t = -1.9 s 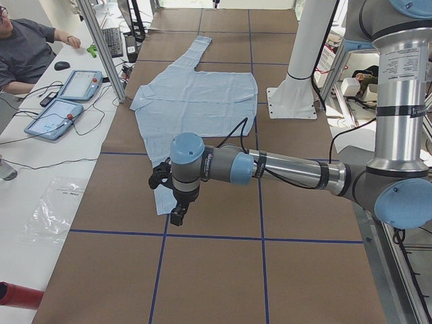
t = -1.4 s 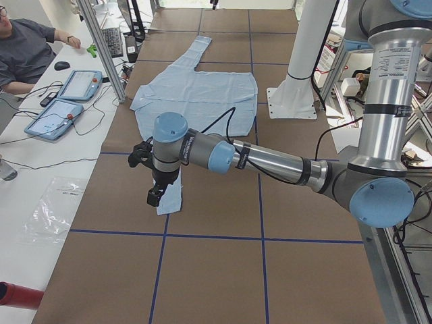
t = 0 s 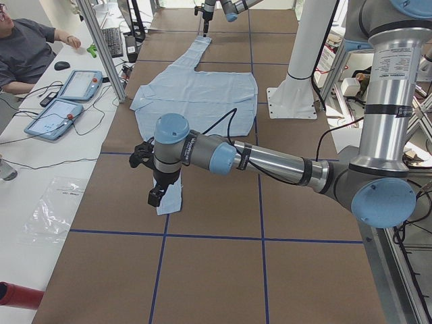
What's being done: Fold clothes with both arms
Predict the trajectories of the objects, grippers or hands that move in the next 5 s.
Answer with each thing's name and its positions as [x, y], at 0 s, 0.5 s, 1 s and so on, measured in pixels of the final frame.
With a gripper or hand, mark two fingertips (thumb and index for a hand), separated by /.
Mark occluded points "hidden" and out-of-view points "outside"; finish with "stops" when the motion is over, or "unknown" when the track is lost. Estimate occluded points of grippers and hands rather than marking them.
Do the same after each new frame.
robot's right gripper: [205, 38]/[204, 32] [205, 39]/[205, 34] [206, 40]/[206, 36] [207, 40]/[207, 38] [204, 37]/[204, 37] [194, 33]/[194, 33] [187, 55]/[187, 55] [187, 73]/[187, 73] [188, 86]/[188, 86] [191, 97]/[191, 97] [191, 107]/[190, 100]

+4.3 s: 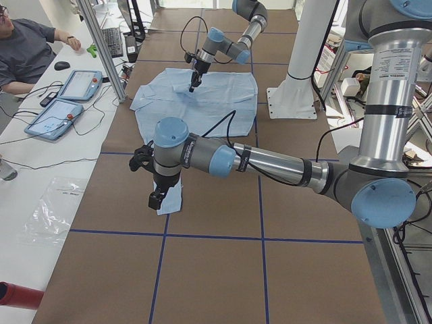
robot's left gripper: [157, 207]/[171, 187] [158, 208]/[171, 187] [158, 209]/[171, 188] [158, 209]/[171, 188] [158, 209]/[171, 188] [158, 209]/[171, 188] [158, 210]/[172, 189] [159, 212]/[172, 191] [157, 207]/[170, 187] [152, 219]/[166, 198] [166, 224]/[174, 202]
robot's right gripper: [191, 93]/[191, 93] [191, 106]/[190, 102] [188, 103]/[187, 94] [187, 98]/[187, 90] [190, 100]/[190, 93] [190, 105]/[191, 97] [191, 112]/[191, 105] [194, 117]/[193, 109] [182, 97]/[183, 88] [173, 65]/[172, 56] [180, 41]/[178, 34]

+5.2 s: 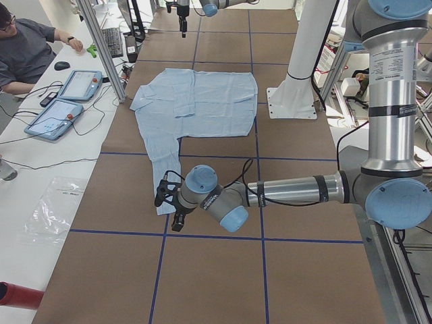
light blue long-sleeved shirt: [188, 116] [188, 116] [188, 116] [188, 116] [188, 116] [188, 116] [188, 116] [188, 116] [189, 114] [191, 110] [193, 106]
robot's left gripper: [173, 225]/[178, 203] [178, 220]/[182, 199] [177, 218]/[180, 199] [176, 214]/[180, 196] [178, 211]/[181, 195] [177, 210]/[179, 198] [177, 210]/[179, 198] [178, 202]/[178, 202] [174, 174]/[174, 174] [177, 127]/[177, 127] [189, 92]/[189, 92]
robot's right gripper: [183, 38]/[181, 32] [187, 35]/[185, 29] [191, 31]/[189, 26] stops

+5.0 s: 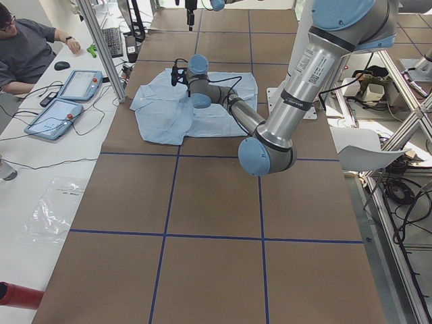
human hand on the right: [71, 49]/[76, 54] [71, 49]/[76, 54] [72, 49]/[77, 54] [72, 49]/[78, 54] [73, 49]/[78, 55] [72, 48]/[77, 52] [71, 48]/[77, 52] [71, 48]/[76, 53] [68, 47]/[73, 52] [61, 43]/[65, 47] [66, 47]/[71, 52]
robot's left gripper: [189, 91]/[189, 91] [192, 78]/[192, 78] [198, 80]/[198, 80] [210, 83]/[210, 77] [215, 89]/[216, 75] [223, 99]/[225, 86] [231, 114]/[233, 100] [240, 129]/[240, 116] [241, 132]/[240, 120] [240, 134]/[241, 122] [241, 136]/[241, 126]
robot's right gripper: [190, 31]/[189, 25] [190, 31]/[189, 25] [190, 31]/[189, 25] [191, 31]/[189, 25] [192, 33]/[191, 27] [208, 44]/[208, 38] [232, 57]/[232, 51] [243, 64]/[243, 57] stops

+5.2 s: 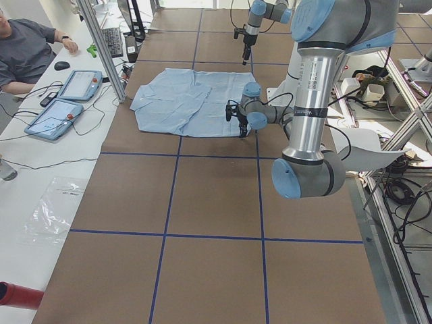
light blue long-sleeved shirt: [194, 103] [194, 103] [194, 103] [194, 102] [194, 102] [194, 101] [194, 101] [194, 101] [196, 99] [199, 99] [204, 101]
robot's left gripper: [241, 137]/[240, 127] [241, 135]/[240, 130] [241, 131]/[241, 131] [241, 129]/[241, 129] [241, 126]/[241, 126] [241, 123]/[241, 123] [241, 123]/[241, 123] [241, 124]/[241, 124] [245, 120]/[245, 120] [265, 107]/[265, 107] [263, 102]/[263, 102]
robot's right gripper: [244, 65]/[244, 58] [244, 65]/[244, 58] [244, 65]/[244, 58] [245, 65]/[245, 59] [247, 70]/[247, 64] [249, 74]/[248, 69] [250, 75]/[250, 72] [250, 74]/[250, 74] [251, 68]/[251, 68] [260, 48]/[260, 48] [254, 43]/[254, 43]

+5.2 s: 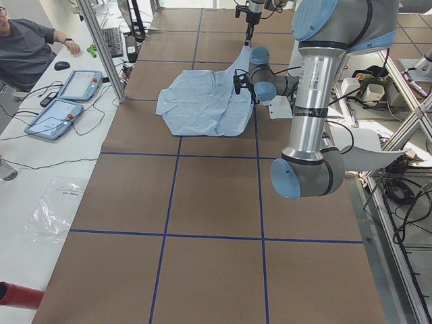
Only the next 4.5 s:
light blue long-sleeved shirt: [206, 101] [200, 102] [197, 102] [195, 102] stops
robot's left gripper: [255, 103]/[255, 103] [225, 102]/[225, 102] [203, 105]/[203, 105] [189, 117]/[189, 117] [179, 123]/[179, 123] [177, 124]/[177, 124] [181, 123]/[181, 121] [195, 127]/[197, 114] [211, 133]/[213, 119] [220, 134]/[221, 123]
robot's right gripper: [248, 45]/[248, 45] [222, 47]/[222, 47] [199, 51]/[199, 51] [191, 58]/[191, 58] [188, 58]/[188, 58] [187, 58]/[187, 58] [187, 62]/[188, 57] [189, 62]/[191, 54] stops

